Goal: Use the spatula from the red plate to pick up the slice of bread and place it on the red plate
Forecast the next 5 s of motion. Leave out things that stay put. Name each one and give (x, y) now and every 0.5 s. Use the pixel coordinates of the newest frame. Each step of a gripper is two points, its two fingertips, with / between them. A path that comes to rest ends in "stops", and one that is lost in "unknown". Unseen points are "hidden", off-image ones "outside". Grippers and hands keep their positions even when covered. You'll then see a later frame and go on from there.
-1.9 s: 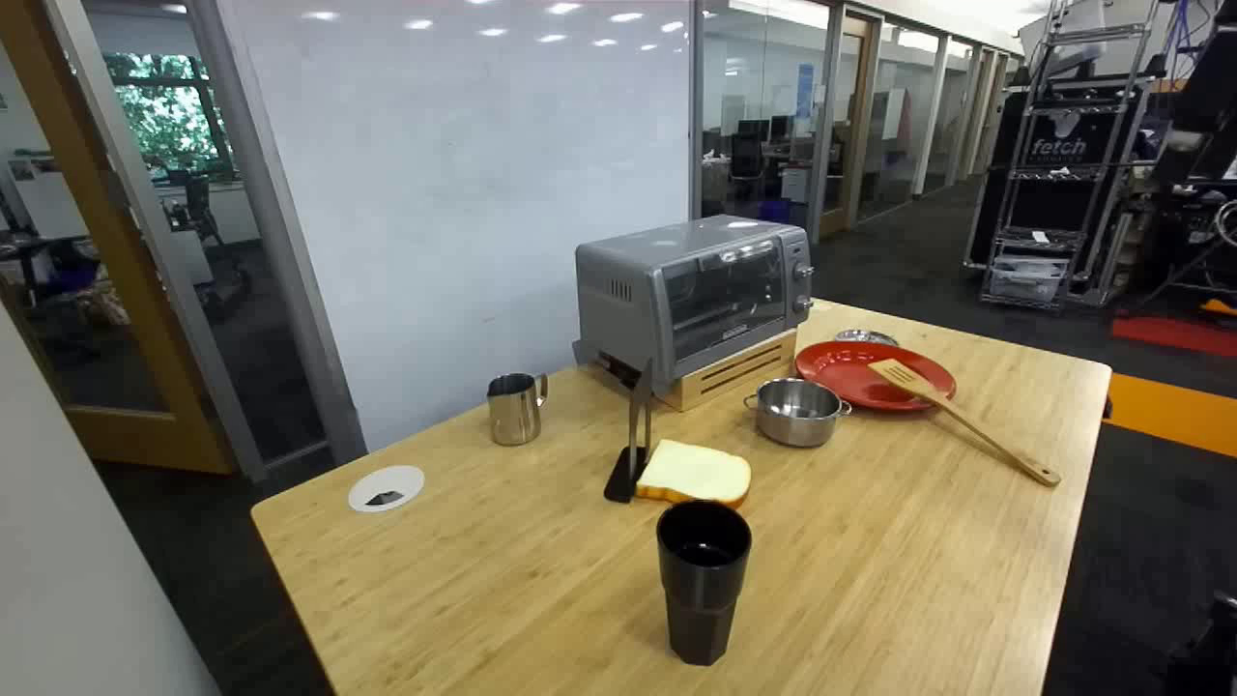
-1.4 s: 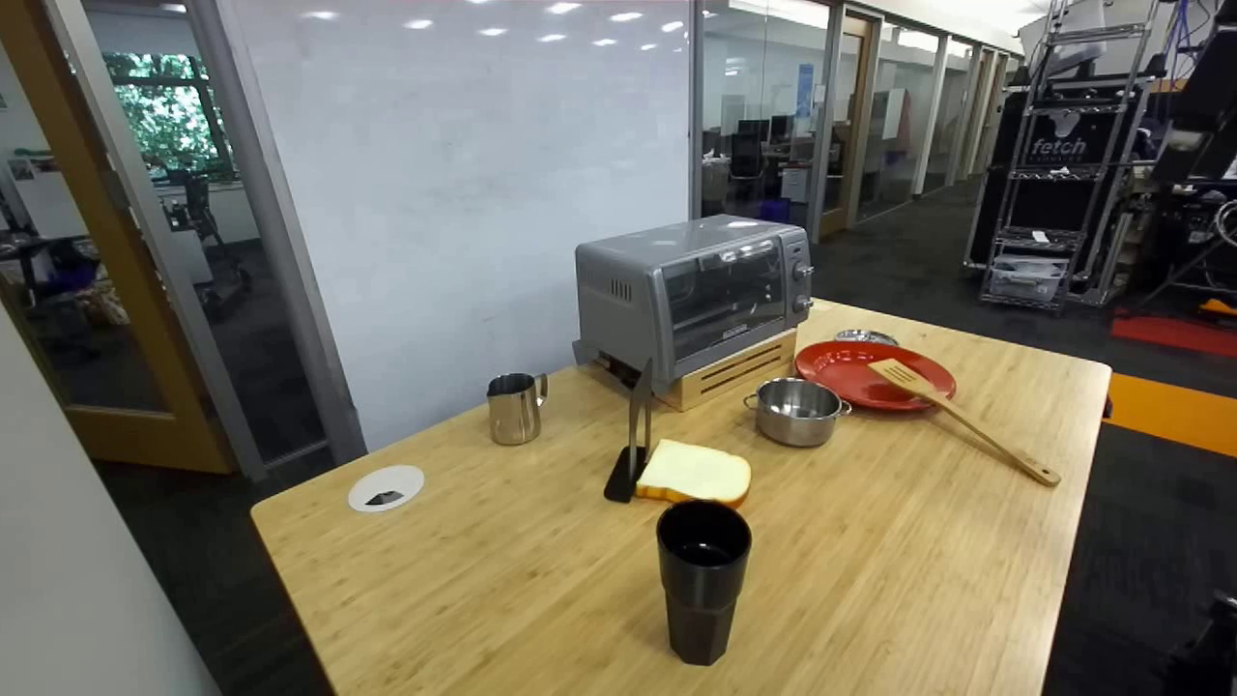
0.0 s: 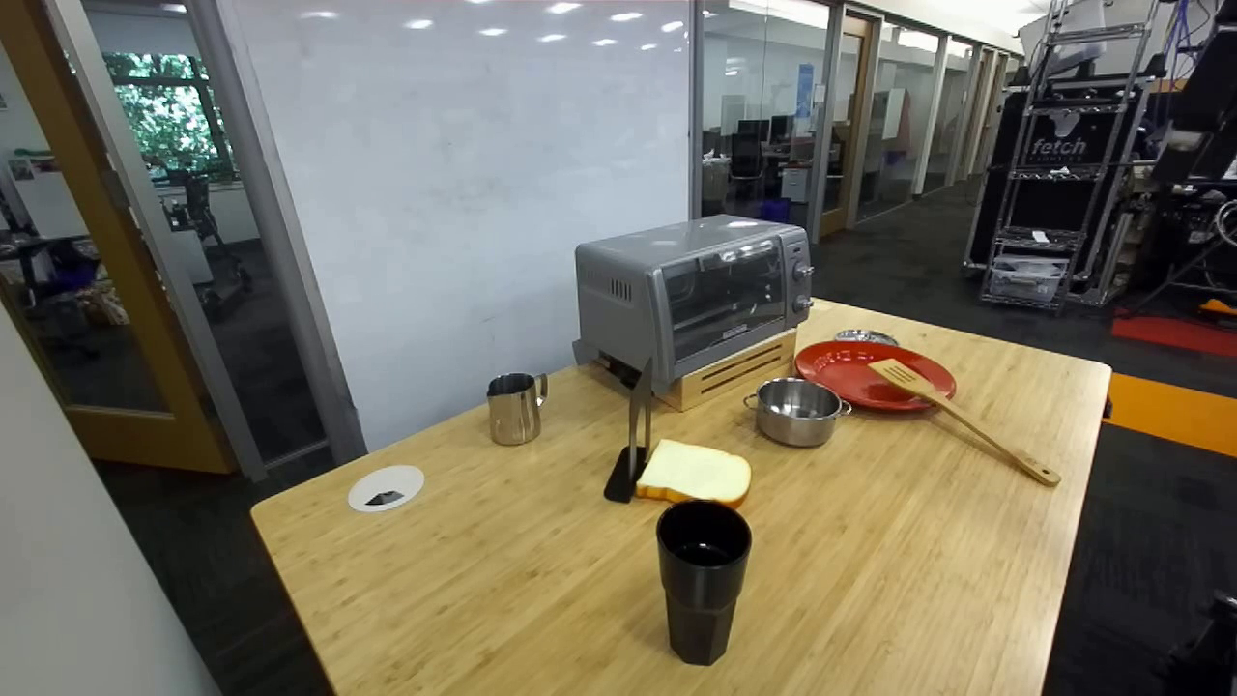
gripper: (1203, 175)/(1169, 180) (1170, 157)/(1129, 159) (1136, 192)/(1093, 197) (1124, 239)/(1077, 247) (1118, 280)/(1071, 291) (1118, 279)/(1071, 291) (1102, 279)/(1055, 290) (1081, 325)/(1036, 339) (1089, 360)/(1047, 382) (1082, 383)/(1041, 409) (1068, 392)/(1023, 415)

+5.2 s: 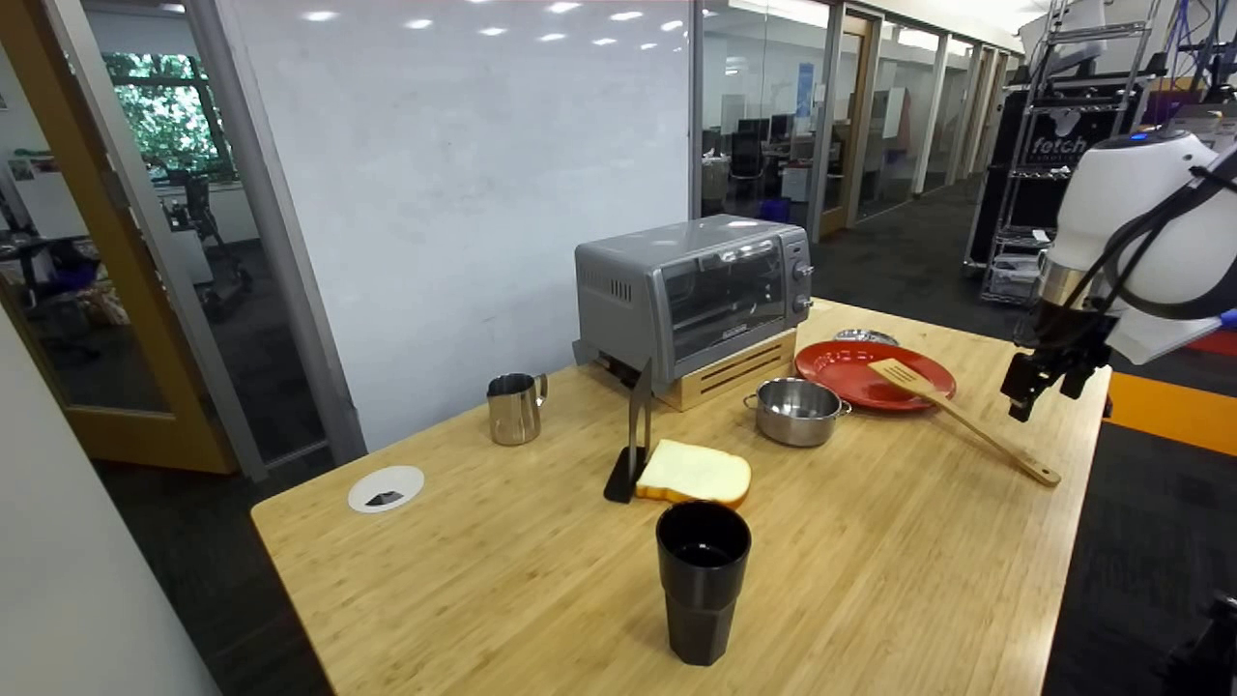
gripper: (1068, 395)/(1022, 417) (1068, 395)/(1022, 417) (1068, 395)/(1022, 417) (1068, 395)/(1022, 417) (1066, 396)/(1017, 416) (1053, 402)/(1004, 420) (1035, 425)/(989, 445) (1029, 437)/(984, 457) (1032, 436)/(984, 453) (1022, 443)/(988, 454) (1009, 449)/(996, 453)

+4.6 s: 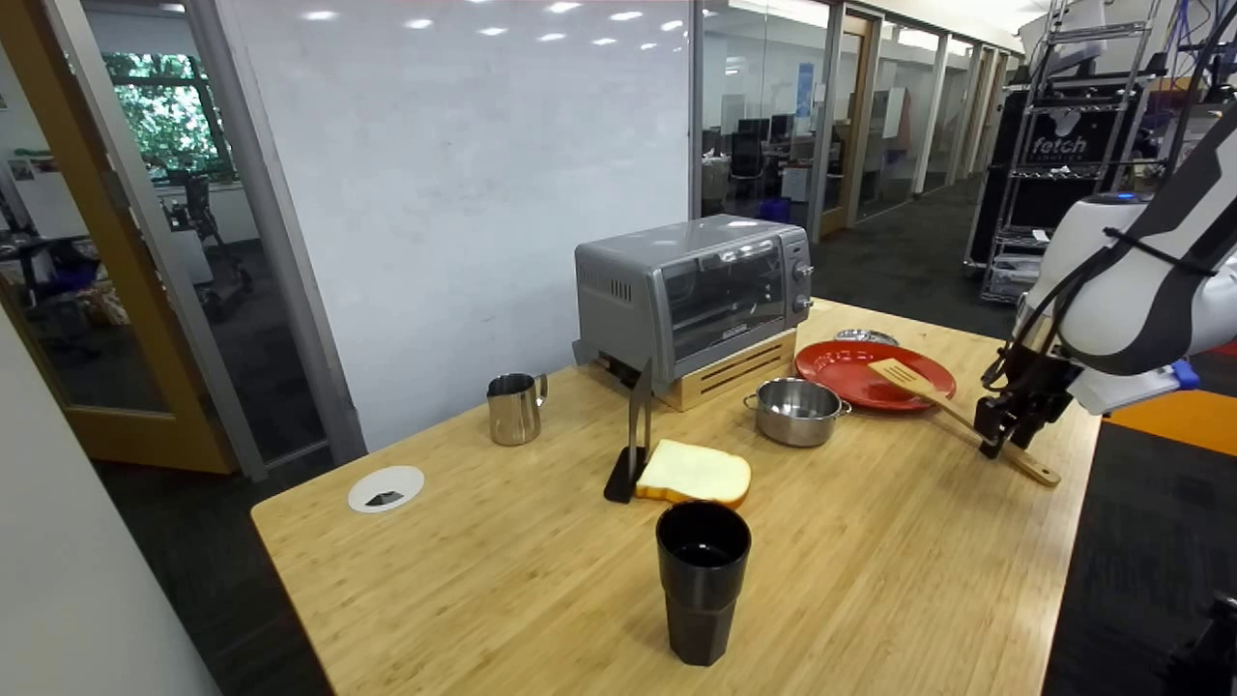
wooden slotted spatula: (957, 414) (944, 401) (931, 389) (920, 385) (917, 413) (915, 441) (926, 465) (930, 470) (923, 468) (902, 465) (886, 463)
gripper: (1018, 445)/(990, 454) (1009, 448)/(996, 453) (998, 427)/(987, 433) (980, 400)/(977, 408) (971, 416)/(974, 426) (980, 439)/(988, 451) (994, 456)/(1006, 469) (998, 460)/(1010, 473) (993, 458)/(1004, 471) (967, 459)/(976, 472) (948, 457)/(956, 470)

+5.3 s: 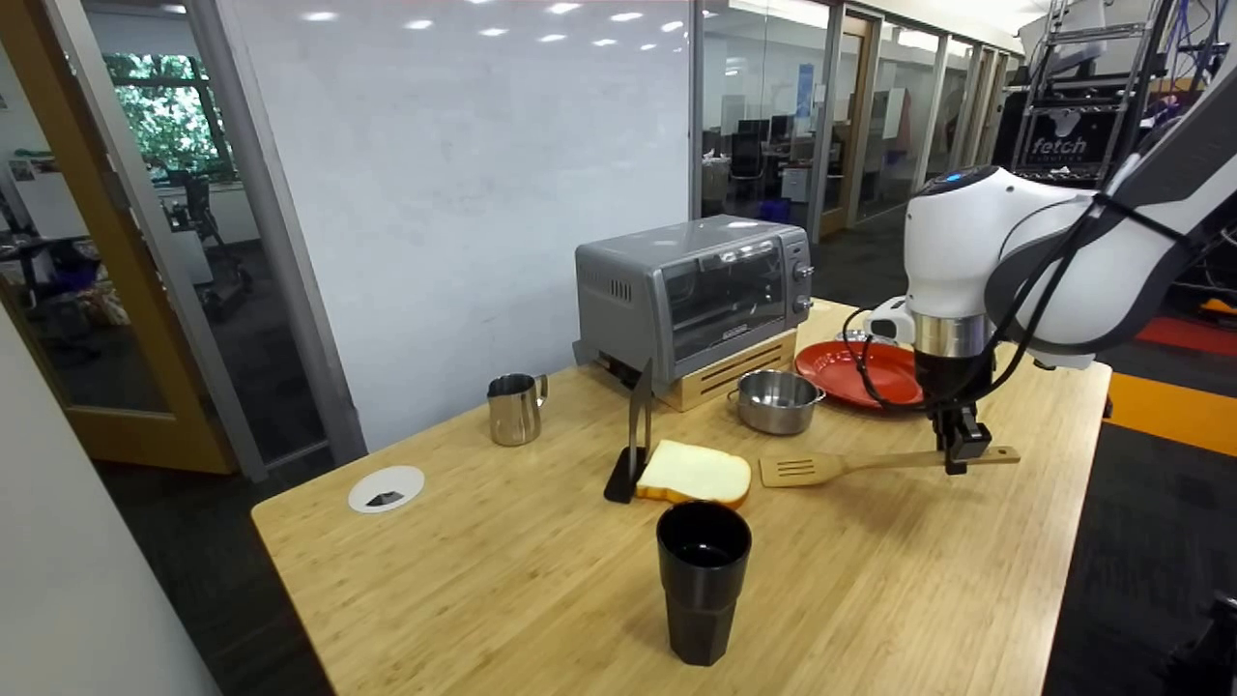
wooden slotted spatula: (883, 462) (878, 465) (874, 466) (871, 466) (870, 465) (871, 465) (872, 464) (872, 464) (872, 464) (866, 466) (857, 468)
gripper: (948, 456)/(956, 469) (943, 458)/(952, 471) (937, 460)/(946, 474) (934, 458)/(943, 472) (937, 457)/(945, 470) (937, 457)/(946, 470) (937, 457)/(946, 470) (937, 457)/(946, 470) (936, 457)/(945, 470) (933, 458)/(942, 472) (922, 461)/(931, 475)

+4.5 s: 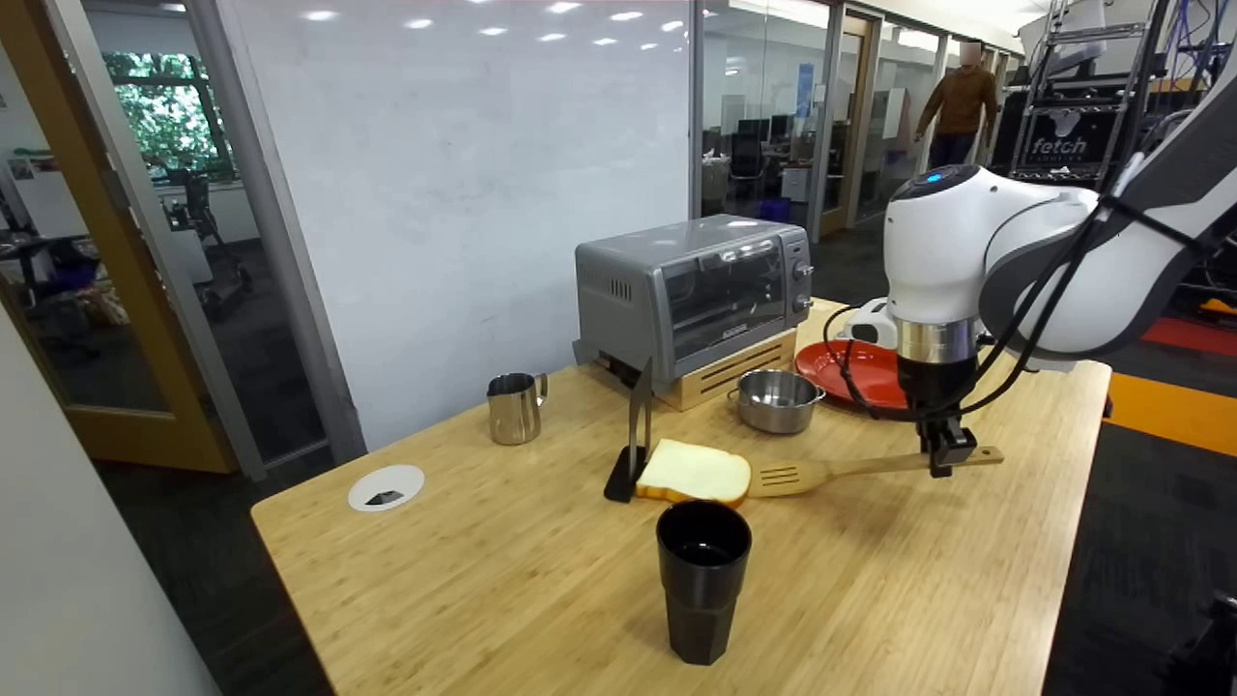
wooden slotted spatula: (866, 466) (856, 468) (847, 470) (836, 470) (820, 470) (814, 470) (813, 470) (811, 468) (797, 464) (790, 466) (775, 470)
slice of bread: (694, 474) (692, 473) (691, 472) (688, 472) (678, 472) (673, 472) stops
gripper: (932, 458)/(941, 472) (922, 461)/(931, 475) (915, 465)/(922, 479) (907, 468)/(914, 482) (893, 467)/(900, 481) (886, 468)/(893, 482) (887, 466)/(893, 480) (884, 466)/(890, 479) (874, 462)/(880, 476) (870, 463)/(876, 477) (850, 468)/(856, 481)

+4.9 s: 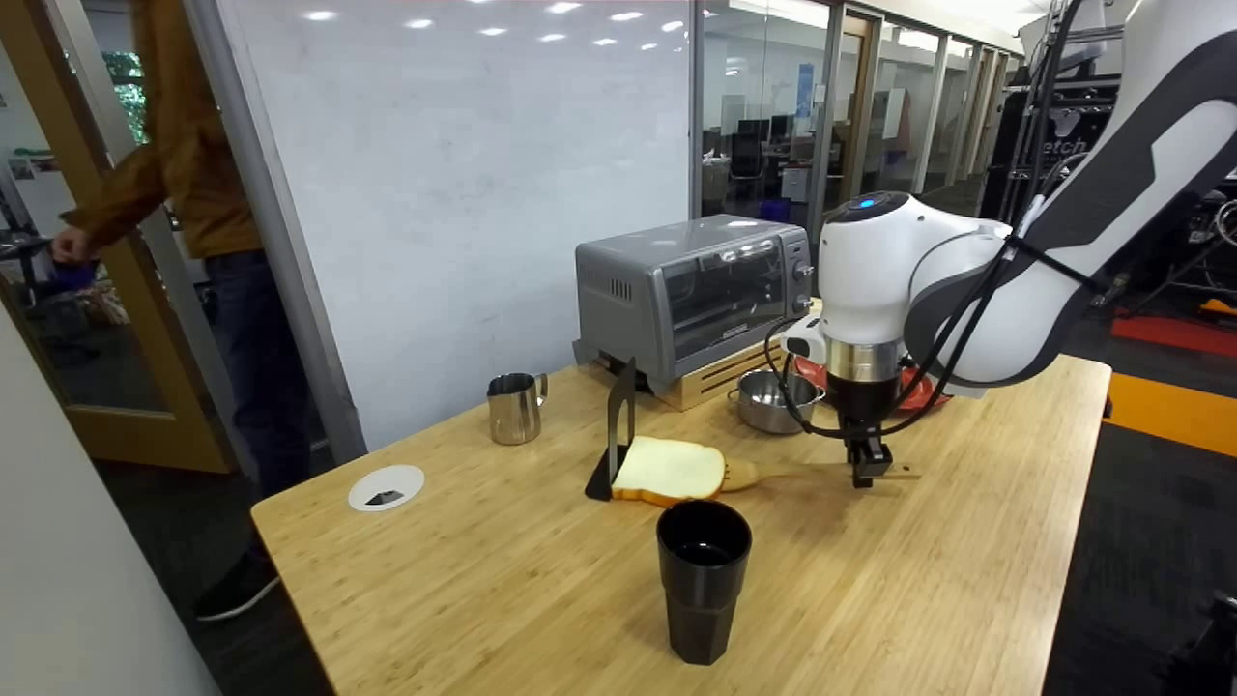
wooden slotted spatula: (779, 470) (764, 471) (748, 473) (737, 482) (737, 490) (740, 489) (743, 487) (749, 480) (761, 470) (785, 462) (821, 454)
slice of bread: (669, 472) (667, 474) (666, 477) (661, 491) (663, 502) (667, 502) (669, 499) (676, 491) (689, 477) (711, 470) (746, 456)
gripper: (857, 469)/(864, 483) (835, 463)/(840, 477) (823, 465)/(828, 479) (815, 475)/(821, 489) (817, 488)/(825, 501) (818, 488)/(826, 500) (820, 485)/(829, 498) (822, 477)/(831, 489) (832, 464)/(841, 477) (863, 462)/(872, 475) (897, 454)/(906, 467)

